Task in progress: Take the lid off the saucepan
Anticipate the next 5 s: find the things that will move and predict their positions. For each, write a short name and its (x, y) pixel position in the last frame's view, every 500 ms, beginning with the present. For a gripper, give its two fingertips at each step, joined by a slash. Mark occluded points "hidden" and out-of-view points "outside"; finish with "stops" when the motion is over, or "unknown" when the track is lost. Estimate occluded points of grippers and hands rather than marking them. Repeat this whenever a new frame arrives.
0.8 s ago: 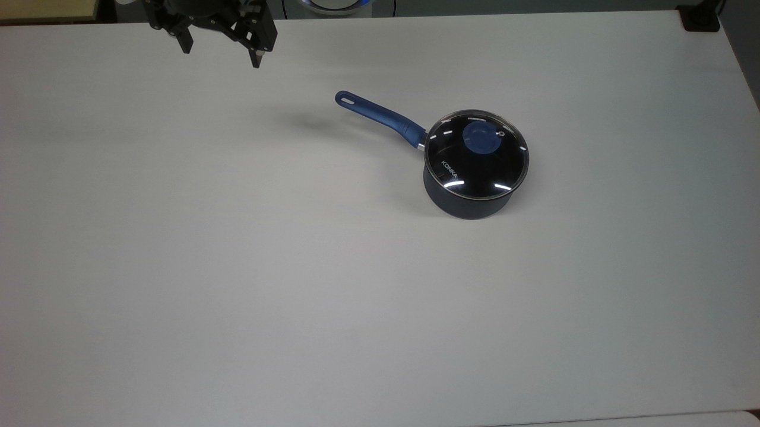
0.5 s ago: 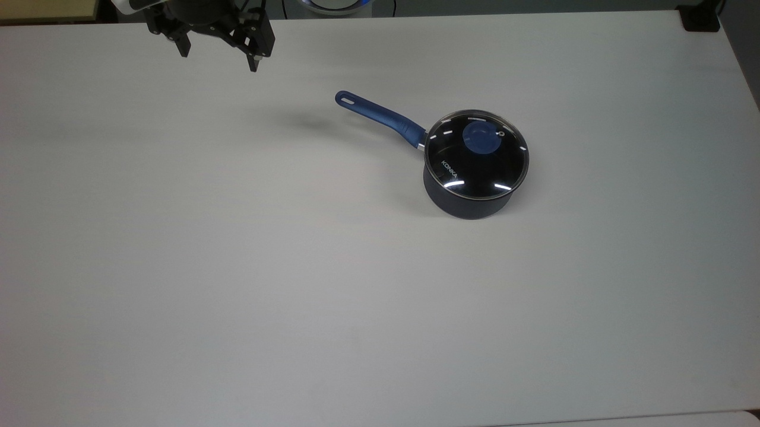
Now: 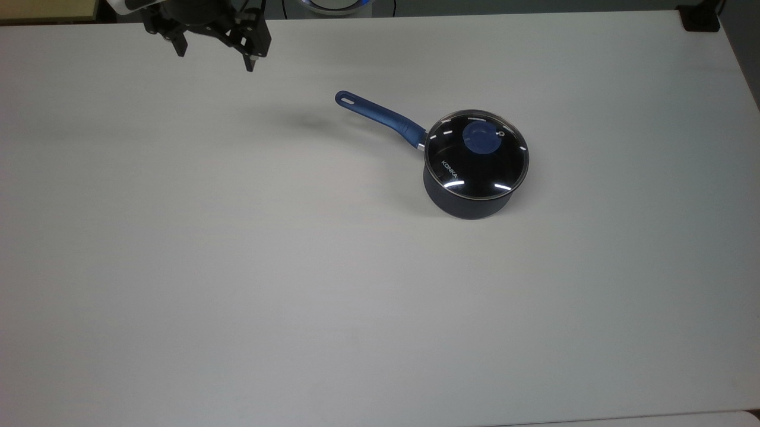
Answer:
gripper: (185, 49)/(247, 62) (182, 48)/(245, 62) (184, 50)/(247, 62) (192, 61)/(256, 71) (233, 80)/(296, 85) (320, 97)/(381, 91) (394, 135)/(450, 121) (432, 135)/(485, 118) (442, 137)/(495, 119) (460, 137)/(513, 119) (465, 145)/(511, 124)

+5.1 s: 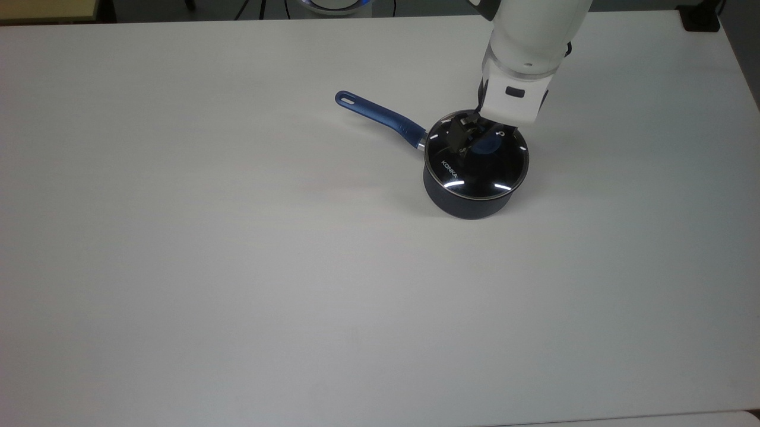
glass lid with blue knob: (476, 154) (476, 154) (475, 151) (473, 145) (423, 151) (333, 172) (291, 197) (292, 207) stops
gripper: (466, 146)/(511, 124) (470, 147)/(501, 130) (472, 145)/(500, 130) (470, 139)/(499, 124) (442, 138)/(473, 124) (300, 162)/(336, 154) (274, 188)/(308, 181) (278, 199)/(311, 193) (279, 199)/(311, 193) (275, 198)/(314, 191) (265, 162)/(317, 154)

